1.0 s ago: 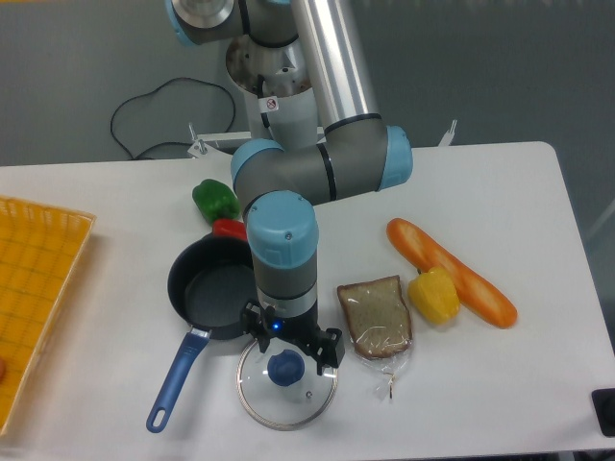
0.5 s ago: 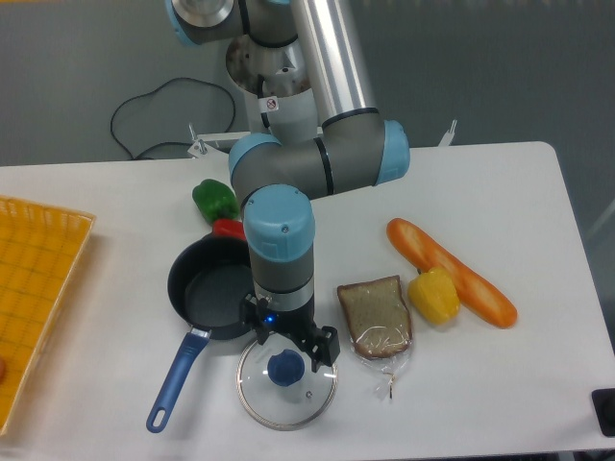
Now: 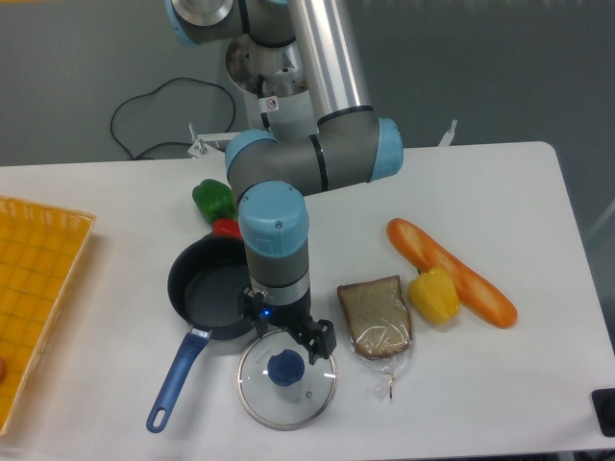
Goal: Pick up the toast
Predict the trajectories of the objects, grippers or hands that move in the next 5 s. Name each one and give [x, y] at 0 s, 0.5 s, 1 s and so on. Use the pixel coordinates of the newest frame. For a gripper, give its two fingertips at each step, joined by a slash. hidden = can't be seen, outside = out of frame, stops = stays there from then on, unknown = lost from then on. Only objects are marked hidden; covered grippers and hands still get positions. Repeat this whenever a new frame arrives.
gripper: [313, 358]/[265, 333] [320, 363]/[274, 336] [357, 363]/[311, 334] [398, 354]/[351, 331] [425, 354]/[371, 344] [422, 379]/[369, 370] [417, 383]/[364, 376] [414, 383]/[362, 376] [410, 384]/[361, 377] stops

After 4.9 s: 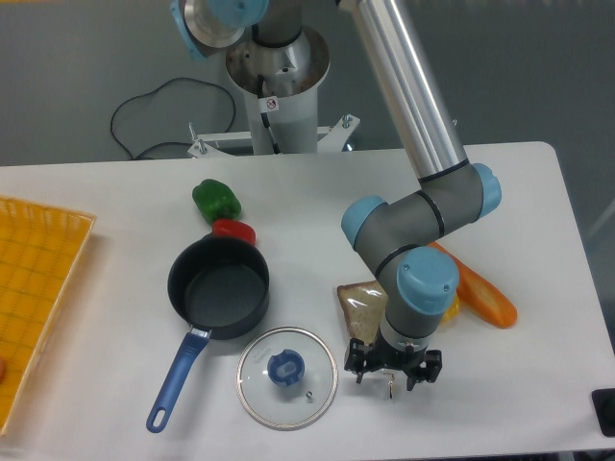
toast slice in clear bag: [376, 321] [376, 321] [376, 321] [375, 321] [375, 321] [374, 321] [373, 321] [371, 320] [362, 310] [339, 304] [323, 303]
gripper: [408, 385]/[361, 378] [406, 385]/[363, 379] [400, 385]/[366, 381] [396, 386]/[369, 382] [392, 385]/[375, 383] [387, 384]/[381, 383] [391, 384]/[386, 384] [383, 369]/[378, 368] [354, 355]/[350, 354] [323, 344]/[319, 342] [280, 339]/[277, 338]

